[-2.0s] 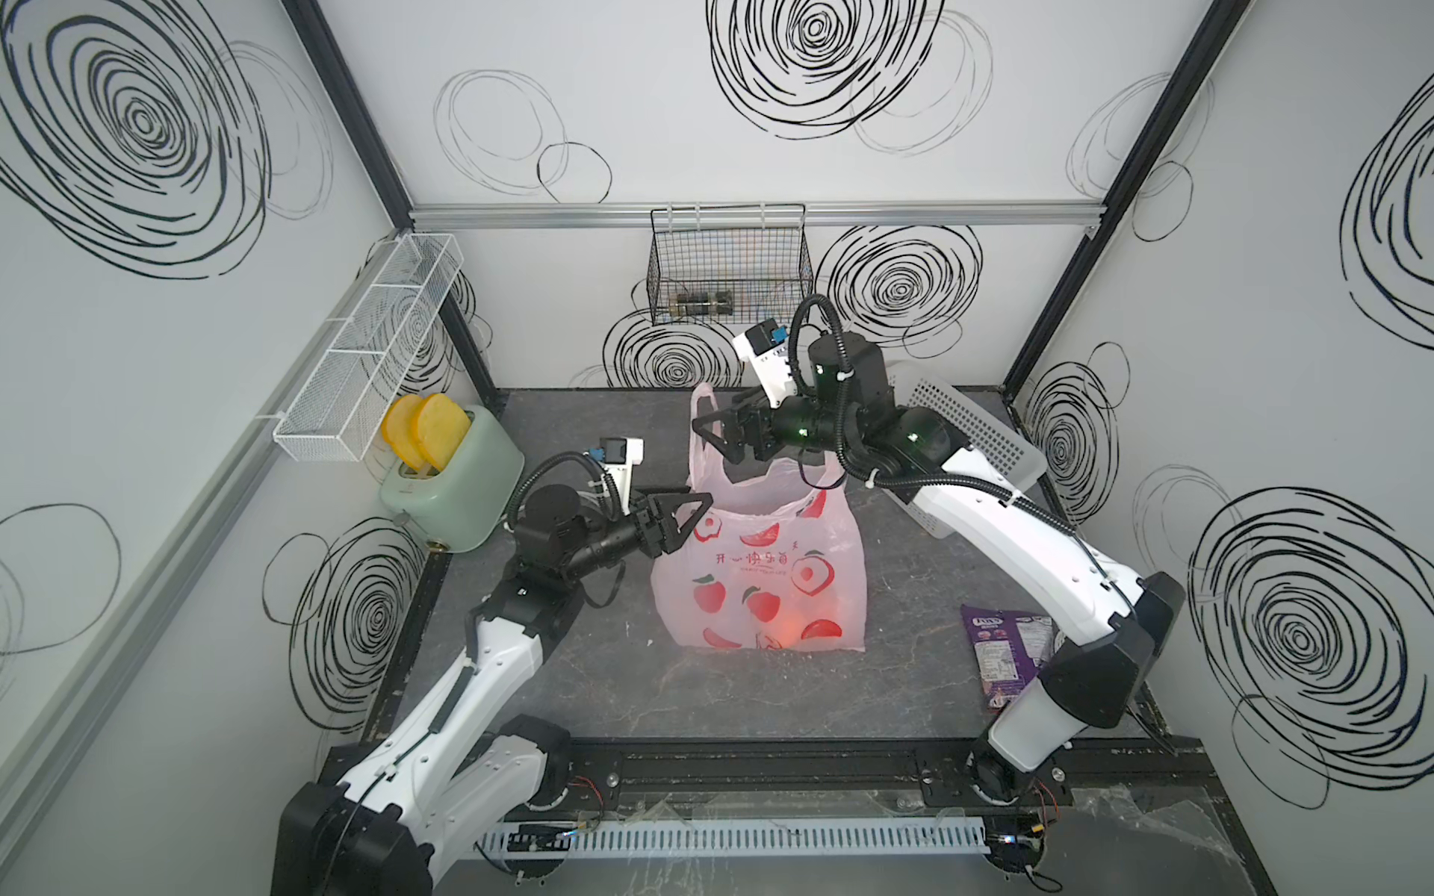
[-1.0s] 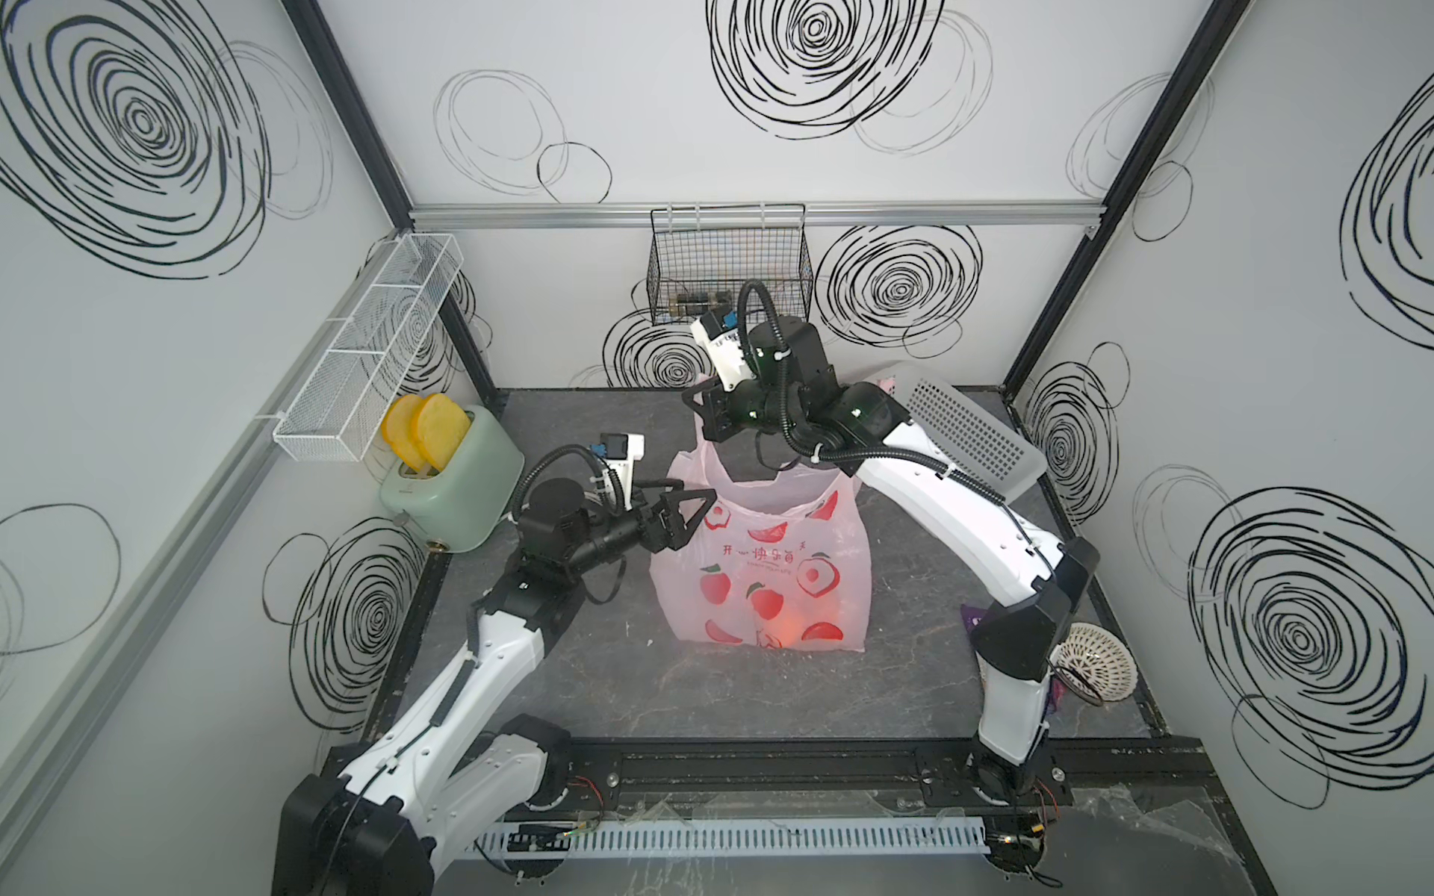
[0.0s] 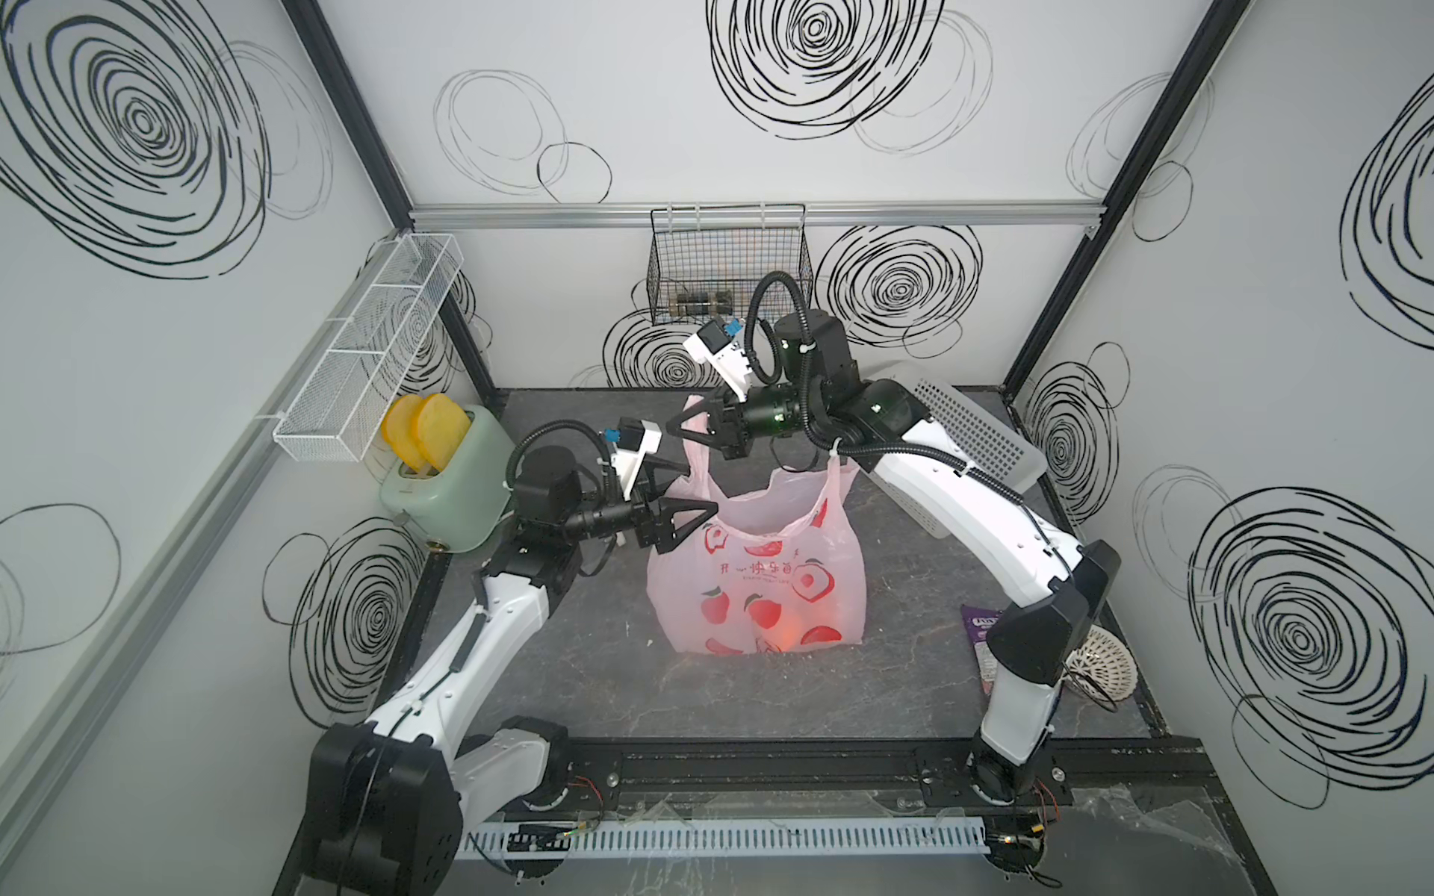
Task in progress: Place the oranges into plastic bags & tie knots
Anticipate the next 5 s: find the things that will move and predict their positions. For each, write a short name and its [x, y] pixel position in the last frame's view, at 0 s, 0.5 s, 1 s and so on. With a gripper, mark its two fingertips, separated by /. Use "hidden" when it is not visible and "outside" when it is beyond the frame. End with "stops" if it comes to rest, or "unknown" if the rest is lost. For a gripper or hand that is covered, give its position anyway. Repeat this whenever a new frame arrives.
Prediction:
left gripper: [692, 468]/[719, 508] [692, 466]/[719, 495] [715, 484]/[717, 491] [708, 475]/[708, 482] [710, 482]/[710, 488] [710, 484]/[710, 491] [712, 485]/[712, 492] [712, 481]/[712, 488] [723, 492]/[723, 499] [728, 513]/[728, 520] [730, 511]/[730, 517]
right gripper: [668, 423]/[670, 430] [670, 430]/[672, 437] [674, 444]/[677, 450] [836, 412]/[838, 421] [816, 468]/[816, 475] [786, 475]/[786, 482] [790, 462]/[791, 469] [788, 459]/[791, 465] [756, 498]/[758, 505] [739, 526]/[742, 533] [735, 531]/[737, 538]

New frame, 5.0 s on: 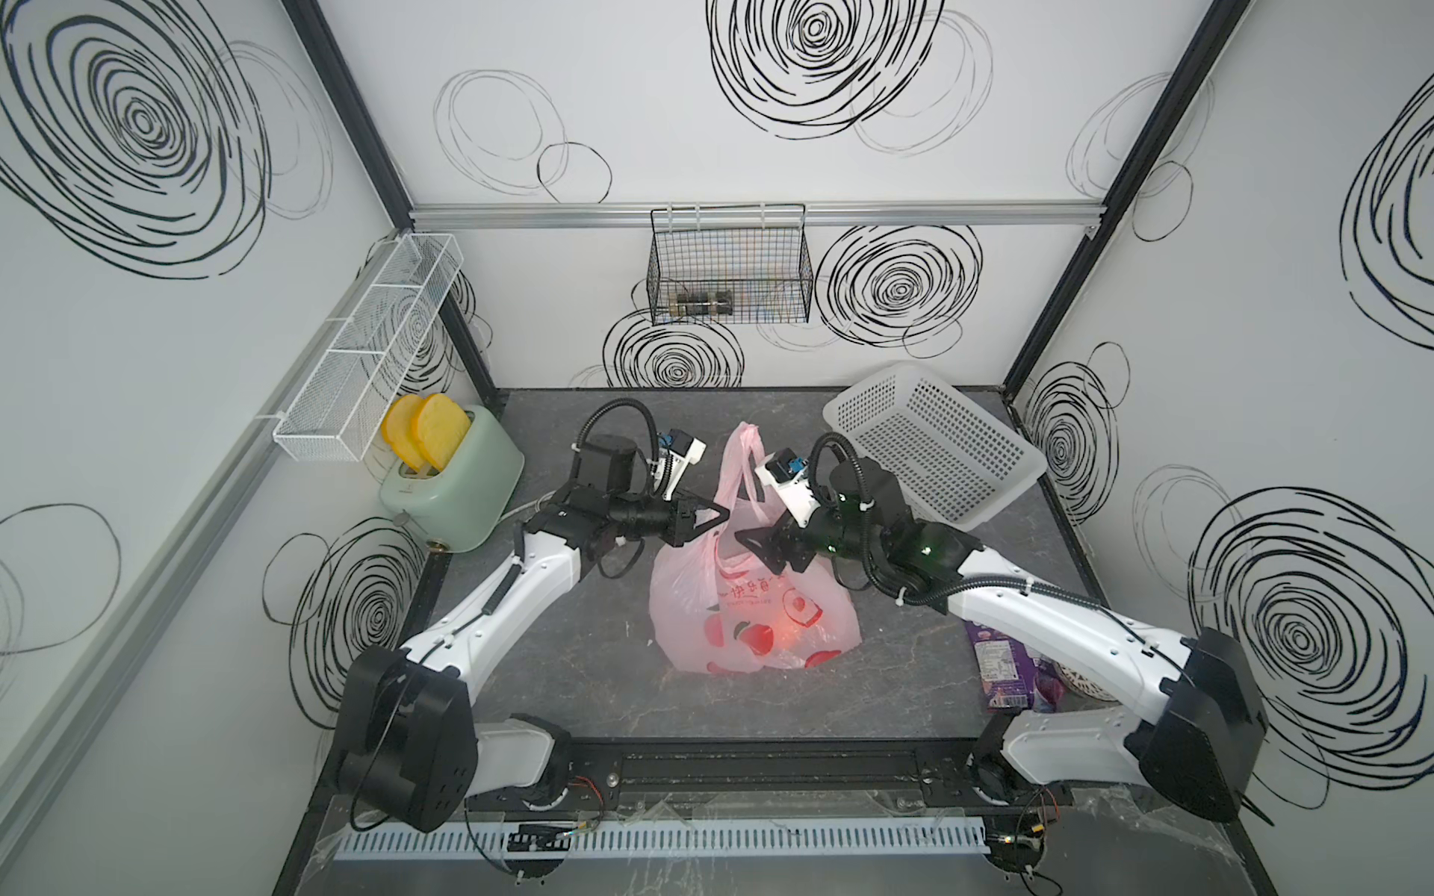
right gripper: [735, 531]/[737, 538] [746, 515]/[748, 522] [751, 502]/[753, 508] [745, 524]/[747, 531] [744, 533]/[746, 540] [748, 538]/[748, 544] [748, 542]/[751, 551] [765, 449]/[752, 478] [749, 430]/[746, 442] [770, 479]/[770, 485] [783, 515]/[783, 522]

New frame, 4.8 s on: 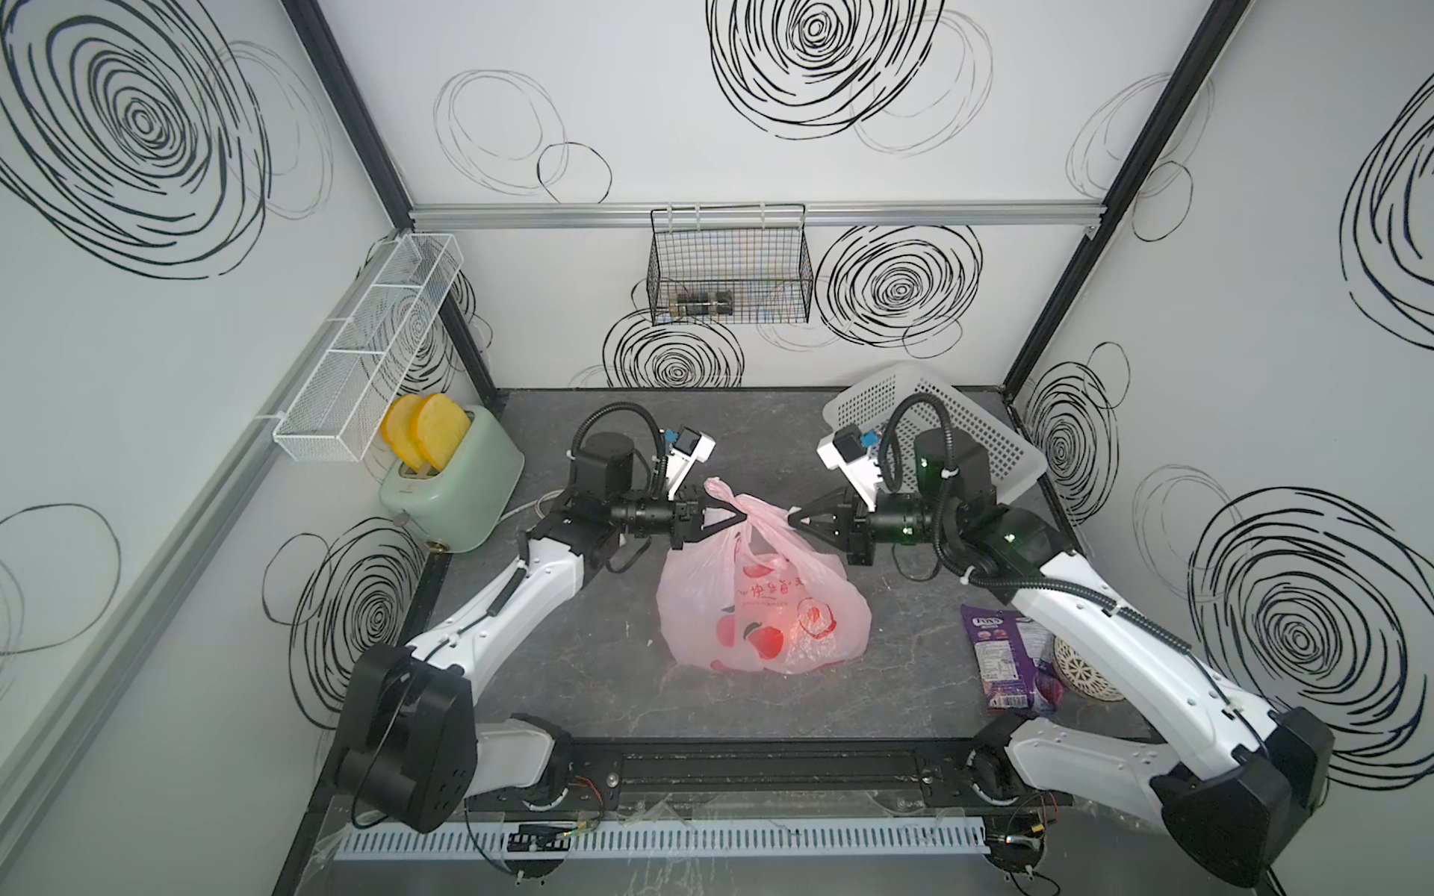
right gripper: [789, 515]/[789, 522] [775, 514]/[775, 523] [762, 514]/[762, 523] [748, 513]/[748, 524] [751, 513]/[751, 524] [751, 513]/[751, 529] [768, 520]/[759, 542] [810, 496]/[789, 517] [829, 476]/[814, 489] [808, 506]/[808, 516] [806, 520]/[803, 533]

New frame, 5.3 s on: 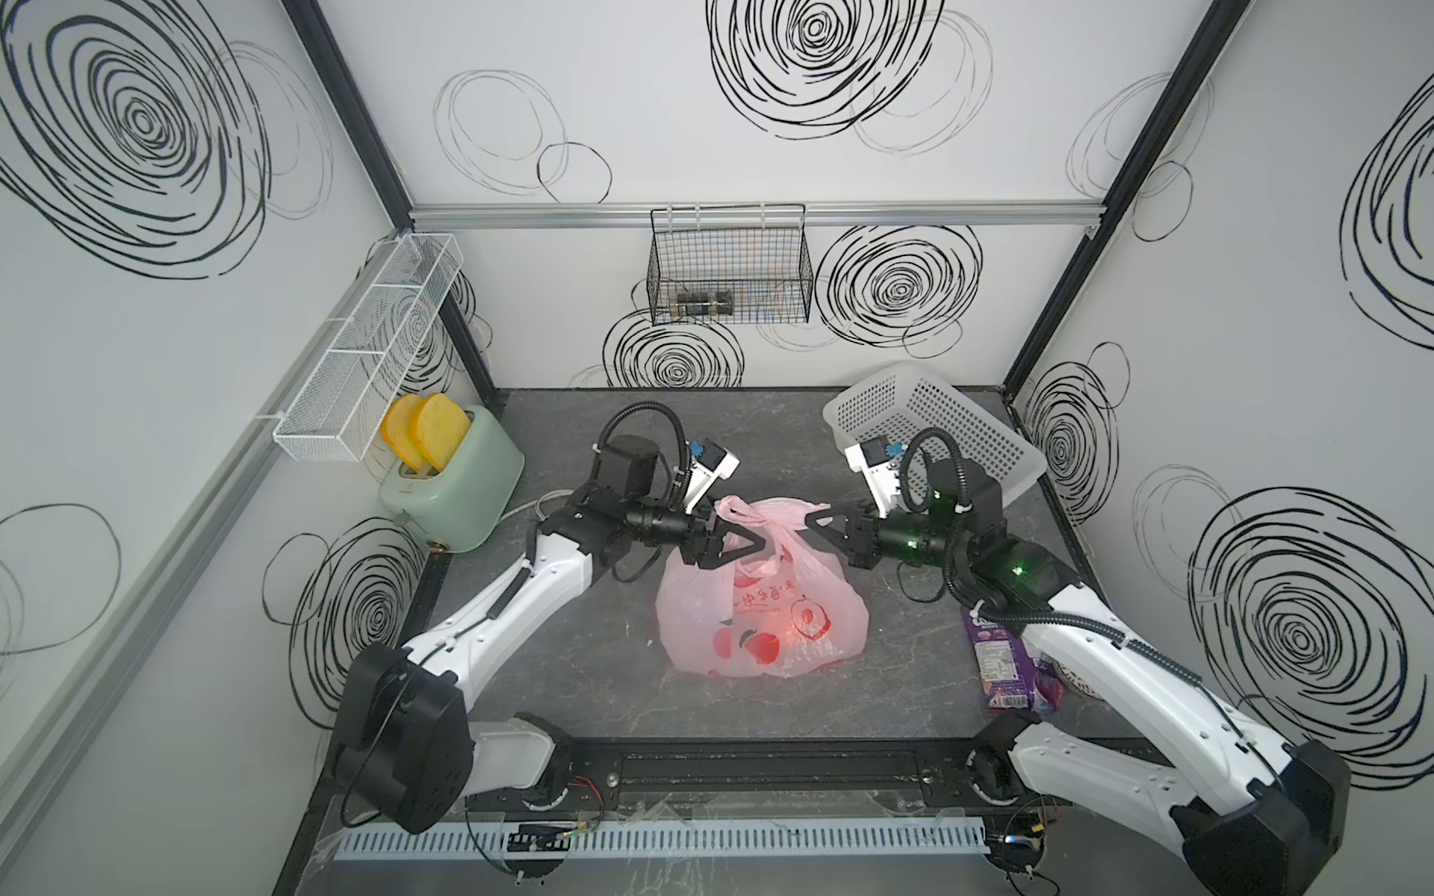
left gripper: [760, 535]/[764, 547] [764, 524]/[764, 531] [757, 517]/[757, 524] [751, 513]/[751, 523] [746, 508]/[747, 522] [746, 508]/[751, 521] [747, 503]/[751, 516] stops
right gripper: [804, 515]/[800, 529] [793, 526]/[793, 533] [784, 562]/[784, 569] [764, 556]/[763, 565] [747, 548]/[745, 561] [750, 530]/[750, 551] [748, 524]/[747, 539] [748, 524]/[740, 536] [787, 501]/[767, 529] [793, 472]/[779, 510] [764, 521]/[761, 531]

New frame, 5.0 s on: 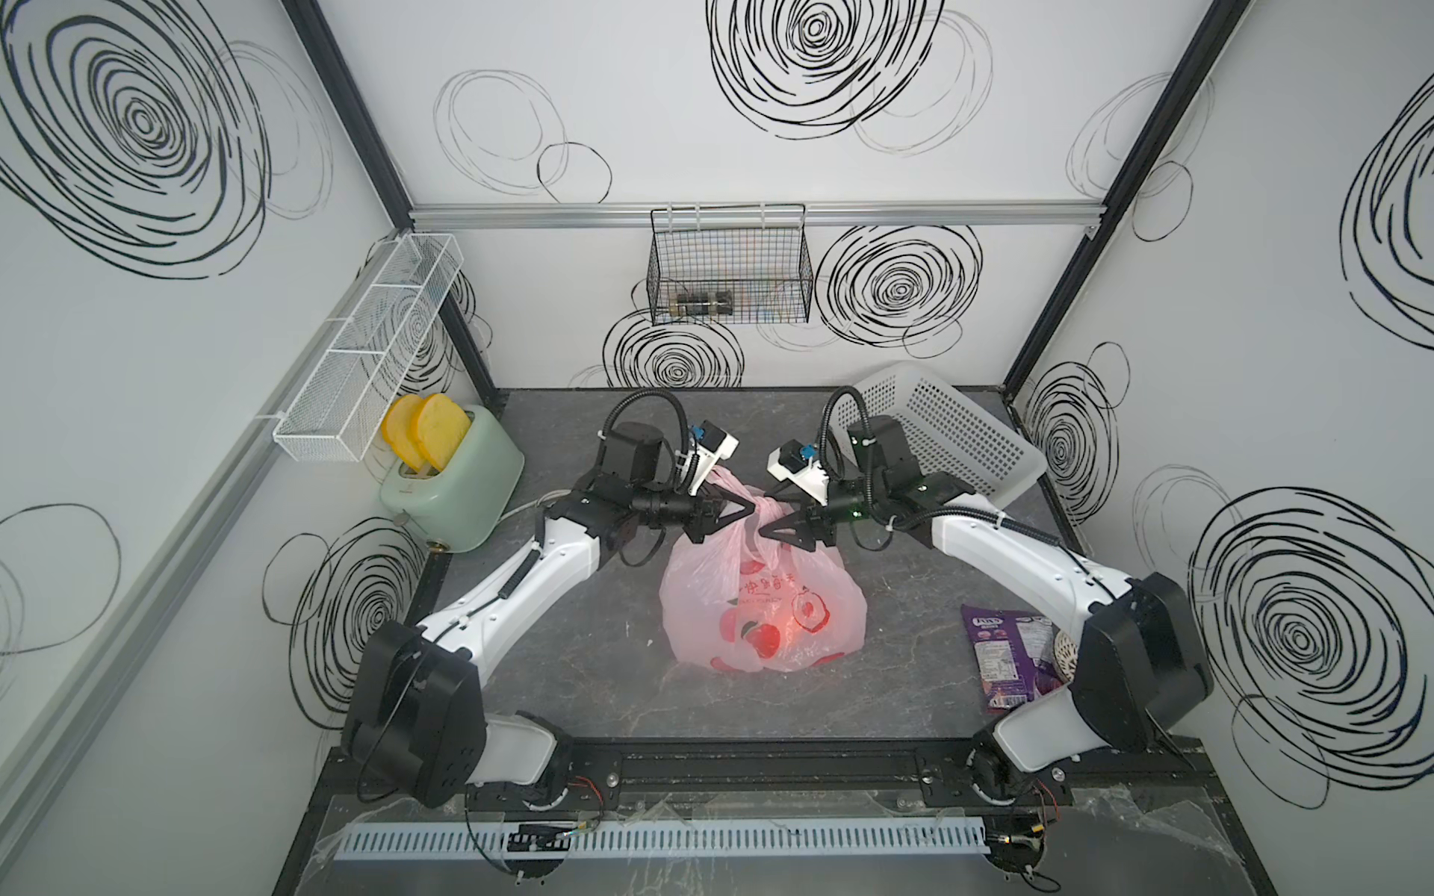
left gripper: [755, 504]/[755, 511] [755, 503]/[756, 511] [756, 502]/[758, 511] [755, 507]/[757, 516] [744, 515]/[743, 526] [740, 504]/[728, 526] [752, 501]/[734, 522] [751, 502]/[734, 518] [752, 502]/[736, 519] [746, 499]/[733, 518] [733, 496]/[722, 516]
right gripper: [762, 524]/[760, 533] [757, 516]/[757, 524] [759, 503]/[759, 512] [756, 500]/[758, 509] stops

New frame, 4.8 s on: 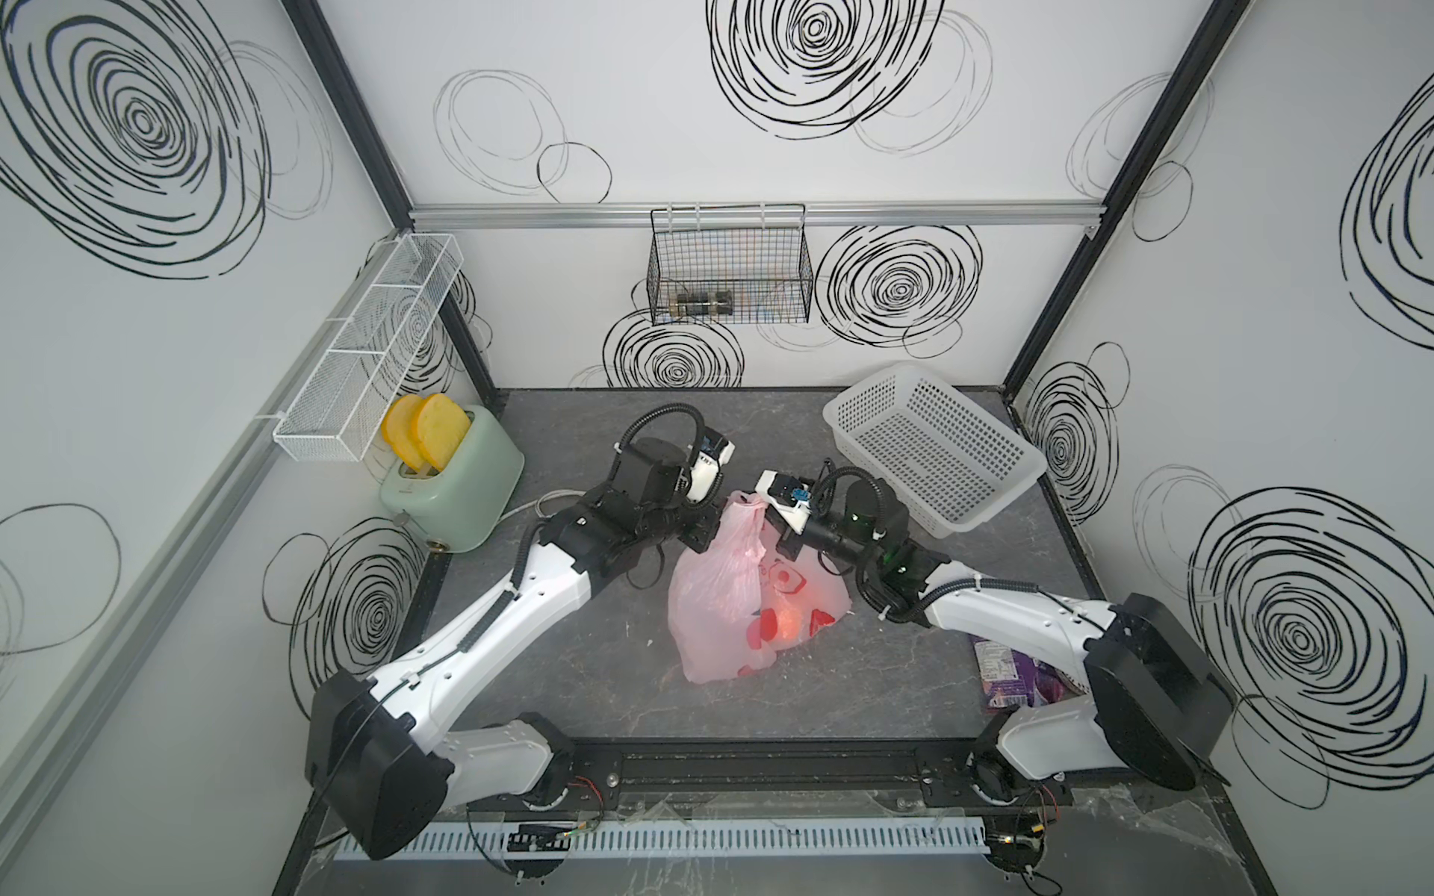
left gripper: [735, 495]/[724, 515] [729, 498]/[719, 518] [731, 517]/[722, 534] [741, 555]/[740, 569] [743, 569]/[749, 582] [728, 535]/[728, 544] [742, 538]/[739, 549] [739, 531]/[737, 540] [731, 520]/[729, 529] [726, 512]/[724, 521] [721, 505]/[719, 514]
right gripper: [753, 493]/[762, 511] [751, 494]/[763, 512] [757, 501]/[769, 518] [763, 516]/[776, 531] [759, 525]/[775, 542] [757, 526]/[775, 542] [757, 526]/[775, 542] [757, 526]/[775, 542] [756, 525]/[770, 544] [755, 523]/[766, 543] [756, 515]/[758, 545]

